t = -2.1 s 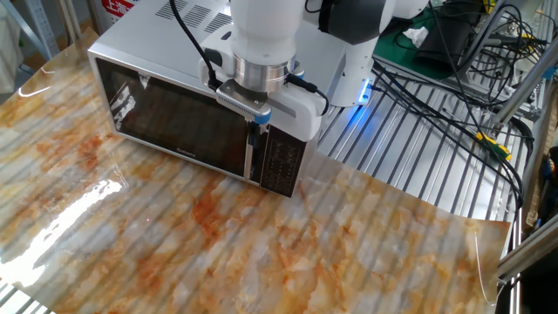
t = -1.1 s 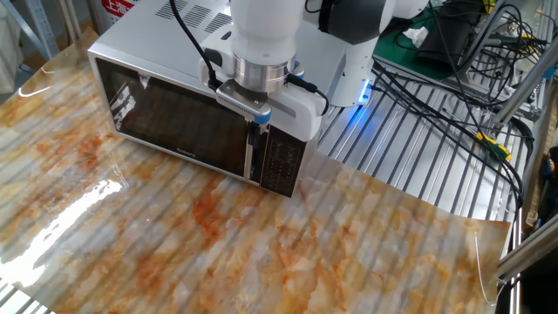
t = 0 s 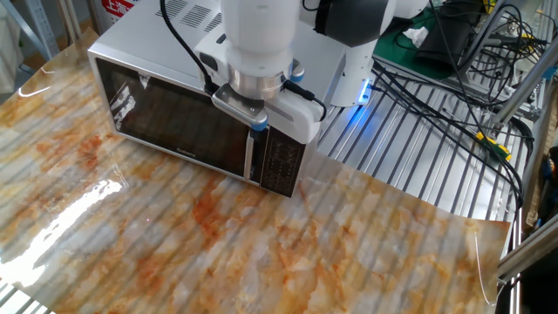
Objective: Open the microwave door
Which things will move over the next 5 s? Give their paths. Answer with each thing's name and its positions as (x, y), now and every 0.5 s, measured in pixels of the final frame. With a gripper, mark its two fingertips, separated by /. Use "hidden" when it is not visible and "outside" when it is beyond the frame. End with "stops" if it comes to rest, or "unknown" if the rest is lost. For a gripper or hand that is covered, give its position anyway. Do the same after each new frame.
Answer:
gripper: (256, 137)/(256, 137) (256, 137)/(256, 137) (249, 137)/(249, 137) stops

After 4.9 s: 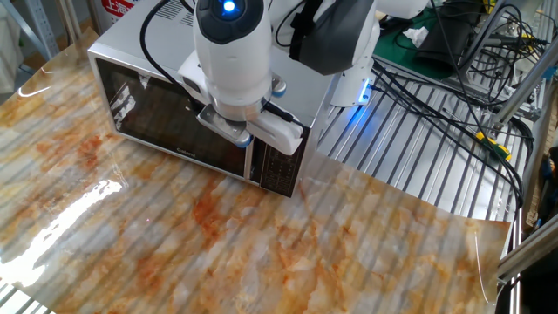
gripper: (246, 139)/(246, 139) (246, 139)/(246, 139) (246, 139)/(246, 139) (236, 133)/(257, 146) (229, 131)/(267, 151) (230, 131)/(269, 150) (236, 129)/(273, 148) stops

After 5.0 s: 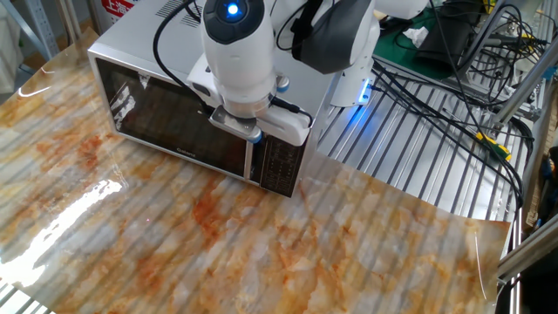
gripper: (236, 129)/(274, 147) (236, 129)/(274, 147) (246, 133)/(263, 141) (251, 136)/(255, 138) (247, 139)/(252, 142) (245, 143)/(249, 145) (240, 148)/(245, 151) (240, 148)/(245, 151) (240, 148)/(245, 151) (226, 142)/(249, 158) (215, 129)/(251, 156)

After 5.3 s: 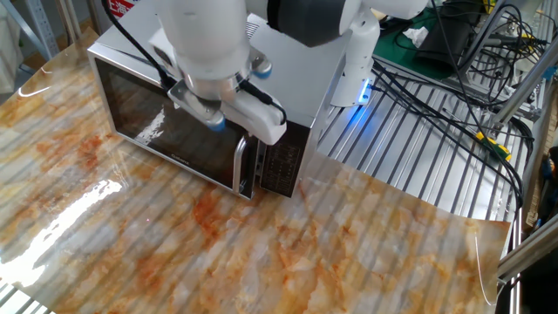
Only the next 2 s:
gripper: (215, 120)/(249, 145) (231, 102)/(252, 118) (240, 88)/(259, 101) (246, 87)/(264, 96) (247, 88)/(264, 96)

